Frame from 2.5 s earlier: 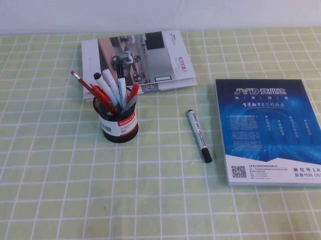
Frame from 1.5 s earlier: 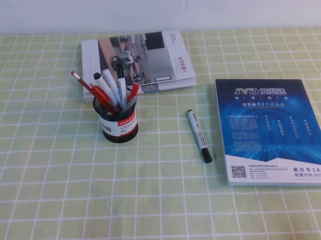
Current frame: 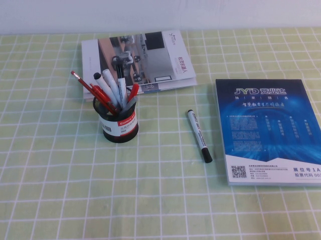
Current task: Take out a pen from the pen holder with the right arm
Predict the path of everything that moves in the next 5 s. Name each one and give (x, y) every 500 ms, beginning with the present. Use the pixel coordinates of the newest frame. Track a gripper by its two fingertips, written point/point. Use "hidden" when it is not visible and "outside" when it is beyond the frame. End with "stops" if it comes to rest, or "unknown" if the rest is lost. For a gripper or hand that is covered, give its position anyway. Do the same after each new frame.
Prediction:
black robot gripper: outside outside (211, 142)/(221, 139) (173, 130)/(185, 128) (139, 110)/(157, 106) (125, 99)/(147, 92) (123, 99)/(144, 92) (122, 98)/(142, 91) (121, 97)/(140, 91) (125, 95)/(136, 91) (124, 97)/(135, 94)

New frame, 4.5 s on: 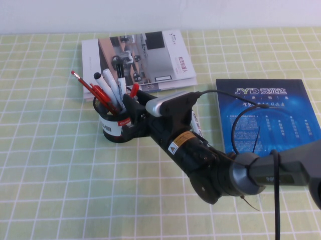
grey pen: (122, 113) (122, 113) (122, 112) (123, 104) (130, 91) (165, 118) (182, 138) (188, 141) (189, 139) (187, 140) (187, 140)
black robot gripper: (125, 95)/(136, 91) (124, 97)/(135, 94) (126, 95)/(133, 93) (125, 83)/(133, 80) (130, 59)/(139, 54) (160, 82)/(168, 79) (173, 109)/(181, 106) (176, 116)/(184, 113) (175, 115)/(183, 112) (173, 116)/(186, 112) (207, 101)/(220, 99)

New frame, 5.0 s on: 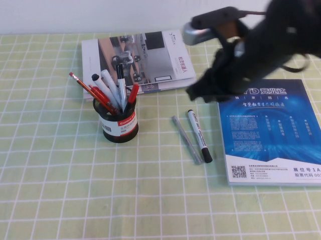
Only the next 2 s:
black robot gripper: (207, 101)/(220, 99) (291, 180)/(301, 175) outside outside outside

